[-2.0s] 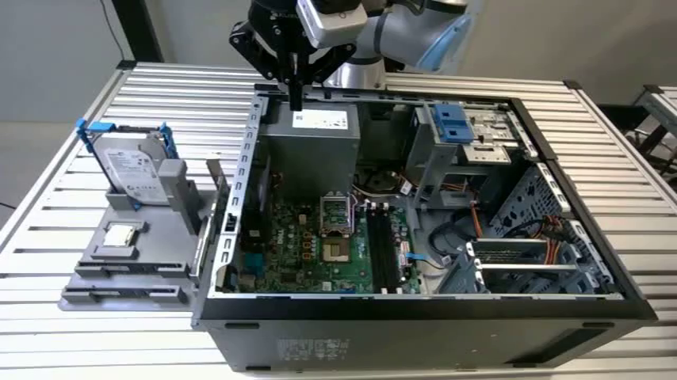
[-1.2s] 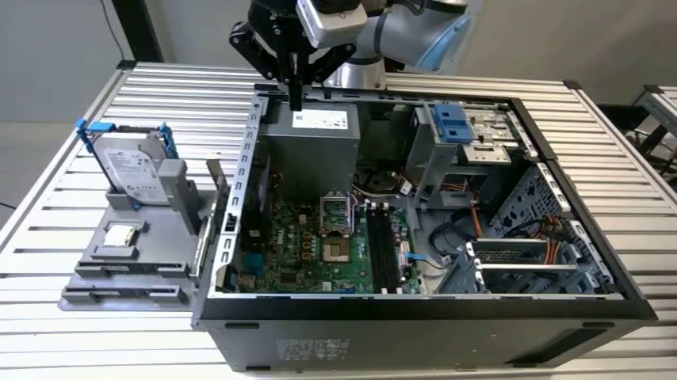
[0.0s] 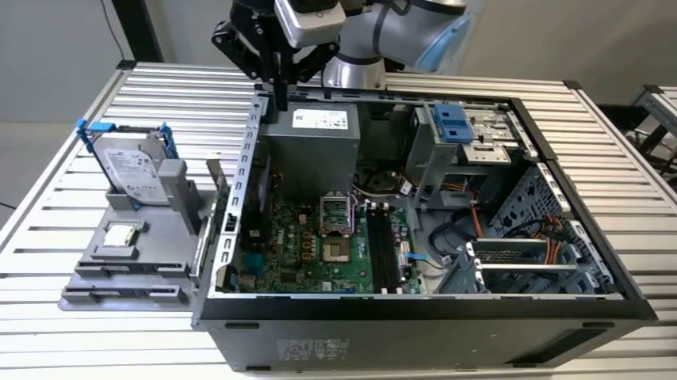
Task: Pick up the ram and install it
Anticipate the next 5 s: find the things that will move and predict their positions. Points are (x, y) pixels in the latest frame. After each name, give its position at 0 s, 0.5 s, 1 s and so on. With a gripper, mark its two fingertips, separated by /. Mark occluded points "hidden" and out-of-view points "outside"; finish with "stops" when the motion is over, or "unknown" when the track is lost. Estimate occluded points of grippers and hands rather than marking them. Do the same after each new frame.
gripper: (285, 106)/(285, 106) (274, 106)/(274, 106) (263, 106)/(263, 106) (251, 106)/(251, 106) (239, 107)/(239, 107) (225, 107)/(225, 107) (209, 107)/(209, 107) (190, 107)/(190, 107) (171, 108)/(171, 108) (155, 108)/(155, 108) (142, 109)/(142, 109)

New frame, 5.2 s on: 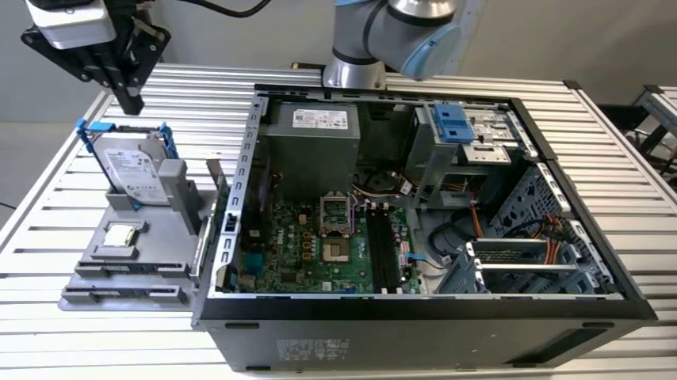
gripper: (137, 109)/(137, 109) (125, 110)/(125, 110) (122, 110)/(122, 110) (120, 114)/(120, 114) (115, 122)/(115, 122) (109, 134)/(109, 134) (102, 148)/(102, 148) (94, 160)/(94, 160) (84, 167)/(84, 167) (76, 174)/(76, 174) (72, 177)/(72, 177)

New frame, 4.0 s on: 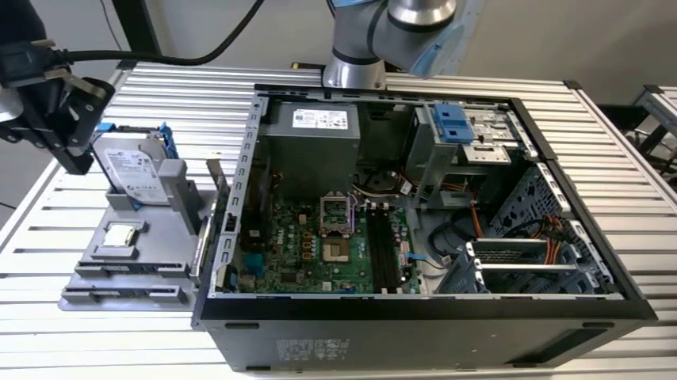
gripper: (84, 167)/(84, 167) (76, 174)/(76, 174) (72, 177)/(72, 177) stops

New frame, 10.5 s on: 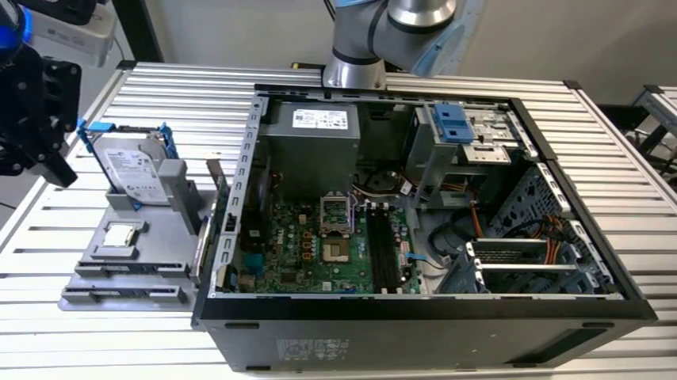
gripper: (65, 179)/(65, 179) (65, 179)/(65, 179) (64, 179)/(64, 179) (63, 179)/(63, 179) (63, 180)/(63, 180) (62, 180)/(62, 180) (62, 180)/(62, 180) (61, 180)/(61, 180) (68, 138)/(38, 209) stops

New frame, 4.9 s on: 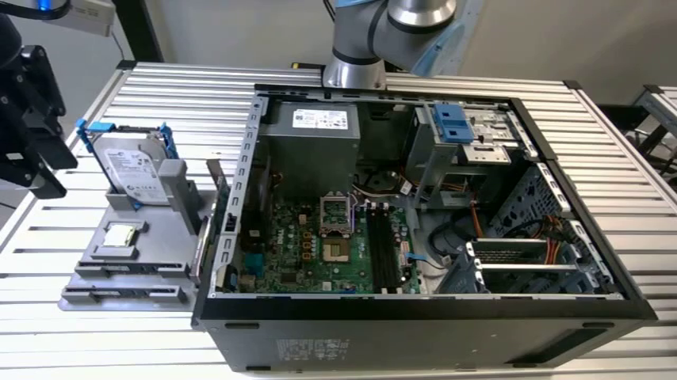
gripper: (68, 138)/(38, 209) (73, 140)/(37, 212) (77, 145)/(39, 216) (78, 149)/(40, 220) (80, 153)/(42, 224) (80, 154)/(42, 225) (81, 156)/(44, 226) (82, 159)/(46, 230) (84, 164)/(49, 234) (88, 170)/(54, 239) (91, 175)/(58, 244)

